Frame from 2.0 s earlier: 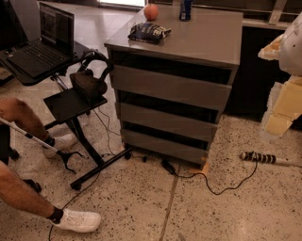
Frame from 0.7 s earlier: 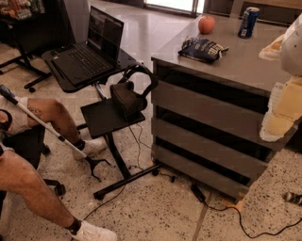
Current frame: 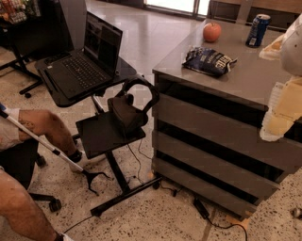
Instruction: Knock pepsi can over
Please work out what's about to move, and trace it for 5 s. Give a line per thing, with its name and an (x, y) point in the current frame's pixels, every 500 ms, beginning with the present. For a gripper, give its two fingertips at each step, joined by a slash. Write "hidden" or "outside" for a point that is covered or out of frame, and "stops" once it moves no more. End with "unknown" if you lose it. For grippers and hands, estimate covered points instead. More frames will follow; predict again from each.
blue pepsi can: (258, 31) (208, 30) (186, 33) (176, 38) (167, 44) (159, 50) (151, 55) (146, 59) stops
robot gripper with yellow fingers: (267, 138)/(261, 55) (266, 138)/(260, 55) (266, 137)/(259, 56) (266, 137)/(259, 56) (266, 137)/(259, 56) (266, 137)/(259, 56) (266, 137)/(259, 56) (265, 134)/(258, 53) (260, 124)/(254, 46) (236, 91)/(232, 26) (214, 74)/(219, 18)

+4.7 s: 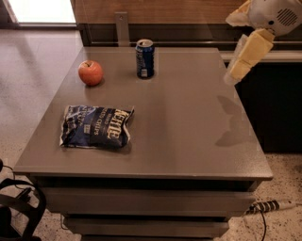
robot gripper with yellow fingers: (229, 82)/(227, 20) (207, 70)/(214, 17) (192, 65)/(204, 19) (180, 65)/(196, 23) (172, 63)/(190, 25) (165, 60)/(185, 26) (159, 57)/(180, 26) (154, 60)/(176, 31) (149, 63)/(173, 36) (145, 67)/(169, 40) (141, 68)/(161, 44)

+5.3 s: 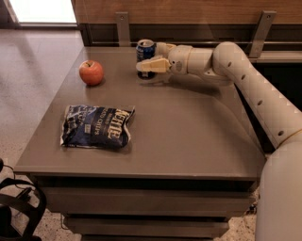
blue pepsi can: (146, 59) (144, 60) (143, 60) (142, 60) (143, 58) (151, 52) (159, 48) (164, 47) (167, 50) (169, 52) (172, 57)
robot gripper with yellow fingers: (138, 67)/(156, 46) (136, 65)/(151, 47) (134, 63)/(147, 49) (133, 62)/(144, 49) (134, 61)/(144, 48) (143, 56)/(151, 43) (150, 53)/(157, 41) (156, 53)/(162, 41) (159, 56)/(164, 44) (162, 60)/(166, 47) (166, 65)/(168, 53)

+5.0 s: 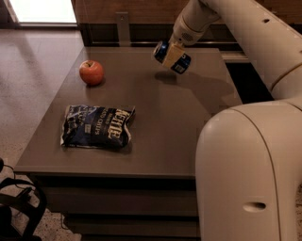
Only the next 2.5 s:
blue pepsi can: (172, 57) (174, 65) (172, 71) (169, 73) (168, 72) (168, 70)
robot gripper with yellow fingers: (166, 65)/(168, 53) (167, 74)/(170, 60) (166, 80)/(168, 66) (163, 83)/(166, 68) (162, 81)/(166, 67) (161, 80)/(166, 65)

